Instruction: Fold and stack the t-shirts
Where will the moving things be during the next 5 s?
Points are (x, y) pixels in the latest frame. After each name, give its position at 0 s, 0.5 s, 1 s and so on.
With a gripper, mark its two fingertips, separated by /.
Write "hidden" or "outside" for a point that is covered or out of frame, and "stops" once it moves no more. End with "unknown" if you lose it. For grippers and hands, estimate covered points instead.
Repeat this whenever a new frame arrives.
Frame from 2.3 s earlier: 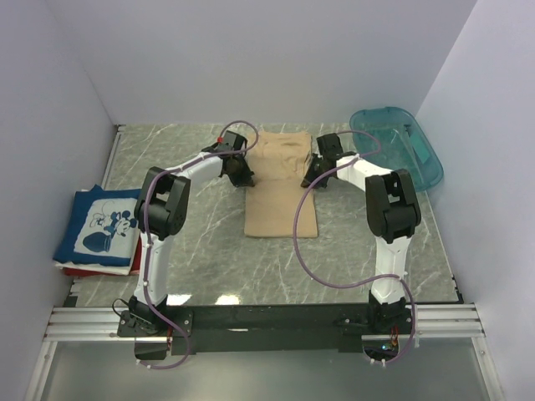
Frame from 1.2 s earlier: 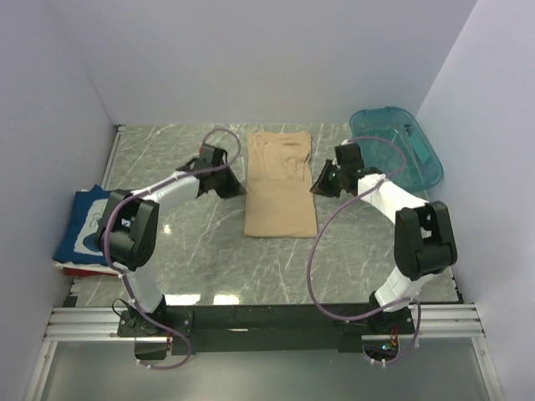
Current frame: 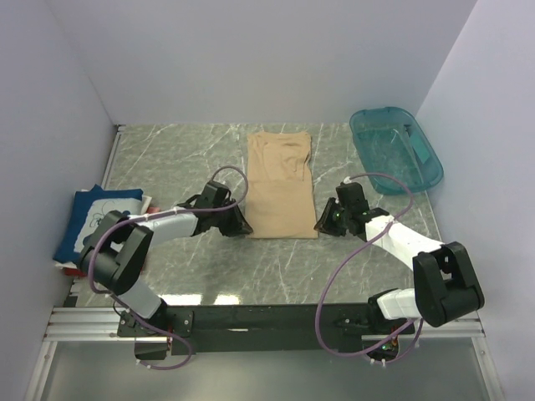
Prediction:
tan t-shirt: (280, 185) (280, 185) (280, 185) (280, 187) (276, 198) (271, 223) (272, 225) (272, 214) (272, 204) (271, 195) (269, 190)
robot's left gripper: (250, 231)/(252, 230) (247, 237)/(252, 234) (241, 239)/(250, 234) (249, 234)/(251, 233) (241, 244)/(241, 244) (234, 274)/(234, 274) (235, 270)/(235, 270) (237, 231)/(237, 231) (242, 195)/(242, 195) (242, 169)/(242, 169) (241, 166)/(243, 165)
robot's right gripper: (315, 227)/(320, 229) (316, 230)/(325, 234) (314, 235)/(322, 238) (313, 235)/(316, 236) (314, 245)/(314, 245) (311, 277)/(311, 277) (315, 270)/(315, 270) (312, 237)/(312, 237) (312, 199)/(312, 199) (305, 168)/(305, 168) (304, 166)/(304, 166)

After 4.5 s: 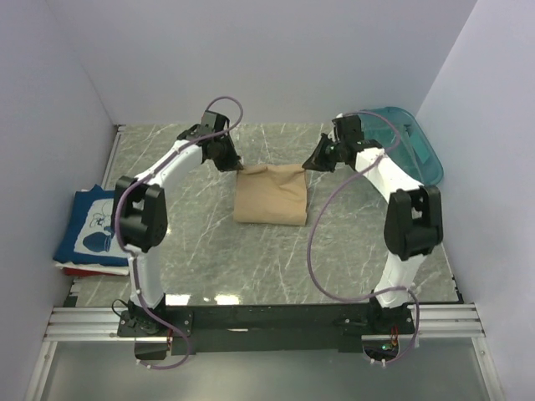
tan t-shirt: (271, 195) (270, 189) (274, 185) (274, 186) (277, 193) (276, 225) (274, 244) (274, 244) (274, 244) (274, 243) (273, 239)
robot's left gripper: (242, 168)/(242, 168) (240, 166)/(243, 164) (237, 165)/(242, 162) (257, 186)/(257, 186) (258, 203)/(258, 203) (257, 247)/(257, 247) (242, 227)/(248, 224) (232, 218)/(239, 215) (236, 216)/(242, 214) (239, 215)/(239, 215) (234, 211)/(234, 211)
robot's right gripper: (304, 166)/(304, 166) (305, 166)/(305, 166) (314, 160)/(320, 164) (282, 181)/(290, 182) (288, 203)/(297, 204) (287, 247)/(297, 247) (294, 218)/(304, 219) (302, 206)/(311, 209) (301, 210)/(310, 213) (302, 212)/(303, 212) (305, 206)/(305, 206)

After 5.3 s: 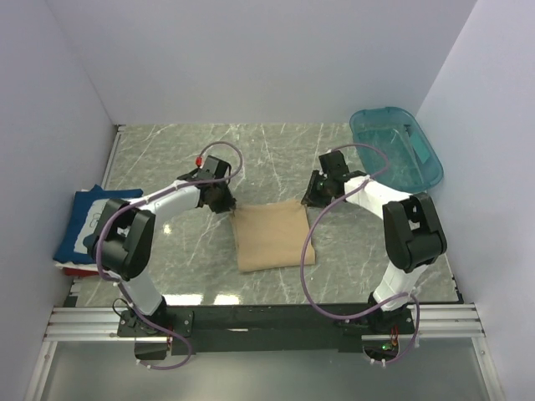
tan t-shirt: (273, 236) (273, 236) (273, 236) (273, 236) (270, 235) (233, 196) (188, 184) (142, 173) (117, 161) (111, 171) (108, 187)
robot's left gripper: (230, 208)/(235, 206) (221, 214)/(235, 206) (227, 241)/(242, 233) (236, 241)/(249, 235) (240, 236)/(240, 235) (206, 183)/(206, 183) (147, 169)/(147, 169) (121, 152)/(121, 151) (101, 141)/(101, 141) (88, 146)/(88, 145) (86, 177)/(86, 177)
robot's right gripper: (303, 202)/(308, 204) (306, 201)/(314, 203) (299, 225)/(306, 226) (302, 229)/(309, 231) (304, 220)/(315, 223) (309, 208)/(321, 211) stops

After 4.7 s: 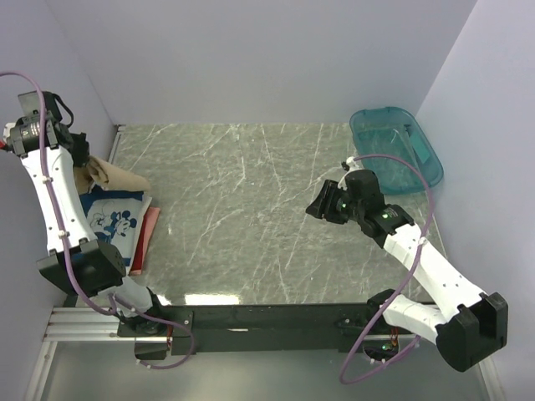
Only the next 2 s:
tan t-shirt: (109, 176) (108, 196) (107, 216) stops
robot's left gripper: (87, 159)/(87, 158) (87, 220)/(88, 213) (96, 236)/(105, 204) (199, 203)/(223, 187) (232, 220)/(259, 210)
robot's right gripper: (307, 210)/(318, 212) (304, 216)/(316, 217) (302, 224)/(318, 225) (305, 218)/(325, 221) (311, 210)/(334, 213)

